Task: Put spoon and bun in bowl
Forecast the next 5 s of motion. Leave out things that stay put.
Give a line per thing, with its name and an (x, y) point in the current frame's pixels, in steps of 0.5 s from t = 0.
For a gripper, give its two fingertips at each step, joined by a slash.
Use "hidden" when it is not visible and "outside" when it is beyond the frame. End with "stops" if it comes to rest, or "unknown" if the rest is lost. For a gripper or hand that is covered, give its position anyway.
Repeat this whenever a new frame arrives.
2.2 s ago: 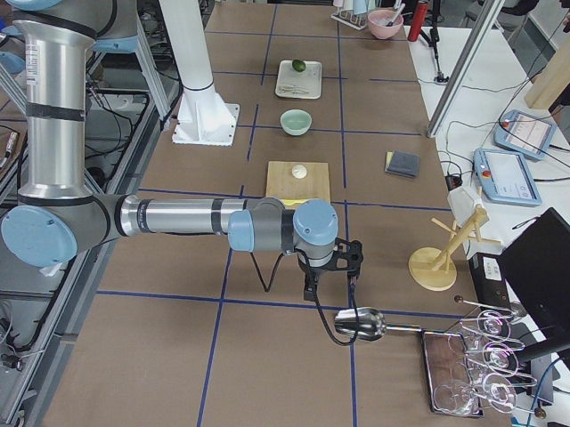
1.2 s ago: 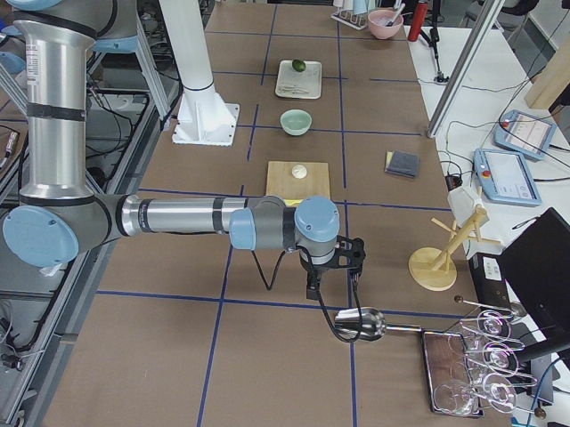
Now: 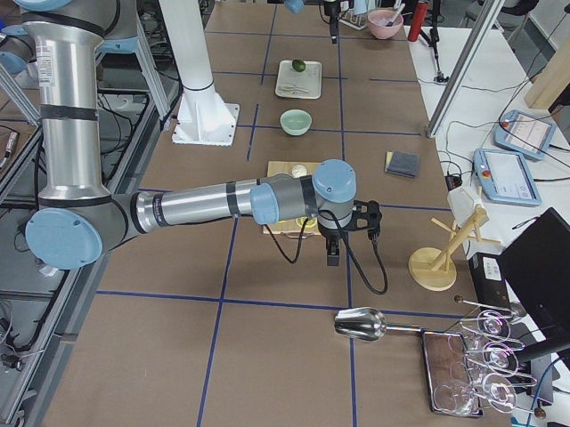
robot's left gripper: (336, 34)/(334, 41) (324, 58)/(324, 67) (311, 72)/(311, 82) (303, 79)/(303, 89) (300, 83)/(300, 91) (299, 85)/(300, 92) (299, 86)/(299, 91) (299, 87)/(299, 90) (299, 86)/(299, 87) (303, 79)/(303, 81) (308, 83)/(309, 84)
robot's right gripper: (334, 229)/(333, 260) (339, 201)/(338, 228) (339, 177)/(337, 203) (338, 164)/(335, 187) (335, 159)/(332, 181) (335, 158)/(332, 181) (335, 158)/(332, 180) (334, 158)/(331, 180) (332, 159)/(329, 181) (325, 161)/(321, 181) (313, 157)/(310, 175)

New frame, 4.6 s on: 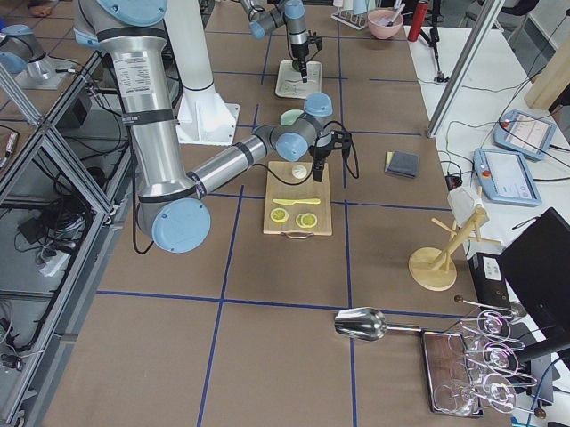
white bun: (299, 171) (299, 171) (299, 171) (299, 171) (300, 168) (301, 163) (303, 158) (306, 152) (306, 140) (306, 129) (296, 119)
white spoon: (298, 82) (302, 82) (305, 83) (305, 83) (307, 86) (311, 93) hidden hidden hidden hidden (304, 118)
robot's left gripper: (305, 80)/(305, 81) (309, 83)/(309, 84) (311, 81)/(312, 83) (311, 81)/(312, 83) (313, 85)/(314, 86) (315, 90)/(316, 91) (312, 104)/(313, 105) (306, 110)/(307, 111) (308, 100)/(313, 104) (327, 64)/(331, 73) (345, 33)/(344, 45)
robot's right gripper: (322, 161)/(319, 180) (310, 158)/(308, 175) (305, 161)/(302, 177) (303, 160)/(301, 176) (302, 166)/(301, 170) (301, 162)/(301, 163) (306, 154)/(306, 156) (309, 149)/(309, 150) (310, 143)/(310, 144) (307, 127)/(307, 128) (298, 116)/(298, 117)

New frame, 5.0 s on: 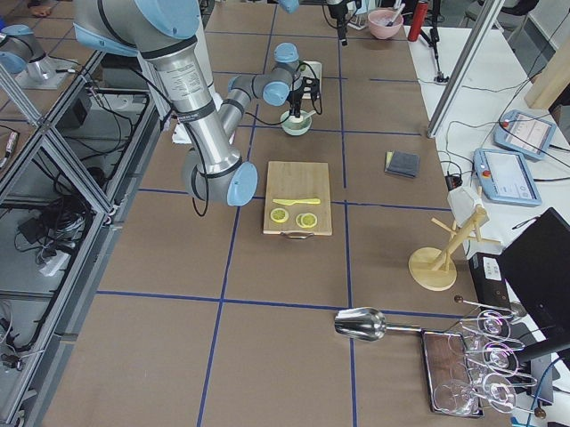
robot's left gripper: (345, 32)/(345, 44) (352, 14)/(349, 27) (353, 6)/(348, 19) outside/(347, 5) outside outside outside outside stops
robot's right gripper: (298, 116)/(298, 117) (298, 108)/(296, 116) (302, 101)/(298, 117) (310, 108)/(308, 125) (323, 136)/(325, 154) (329, 185)/(335, 208) (327, 233)/(335, 261) (317, 262)/(322, 293) (307, 274)/(309, 306) (314, 270)/(315, 303) (316, 269)/(317, 302)

